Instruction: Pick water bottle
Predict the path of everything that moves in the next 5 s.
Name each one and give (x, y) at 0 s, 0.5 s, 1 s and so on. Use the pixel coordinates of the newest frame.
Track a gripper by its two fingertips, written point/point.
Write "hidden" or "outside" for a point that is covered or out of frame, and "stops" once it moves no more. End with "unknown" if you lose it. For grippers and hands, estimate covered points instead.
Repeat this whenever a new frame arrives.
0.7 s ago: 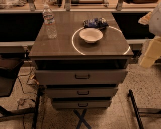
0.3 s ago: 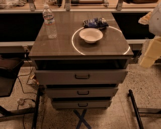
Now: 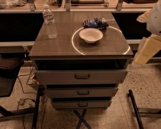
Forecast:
robot gripper: (135, 66)/(137, 20) (116, 51)/(125, 12) (99, 42)/(114, 10) (87, 38)/(104, 11) (80, 37)/(98, 14) (74, 36)/(91, 16) (65, 34)/(82, 16) (57, 30)/(74, 14) (51, 27)/(67, 12) (45, 25)/(60, 11) (41, 24)/(54, 12)

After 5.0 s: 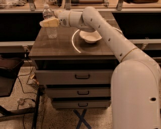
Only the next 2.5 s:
clear plastic water bottle: (50, 22) (48, 23) (46, 24) (46, 24) (45, 15) (44, 7)
robot gripper: (41, 24)/(54, 12) (40, 22)/(49, 14) (40, 21)/(44, 17) (39, 21)/(44, 17) (37, 12)/(42, 8) (36, 2)/(41, 0)

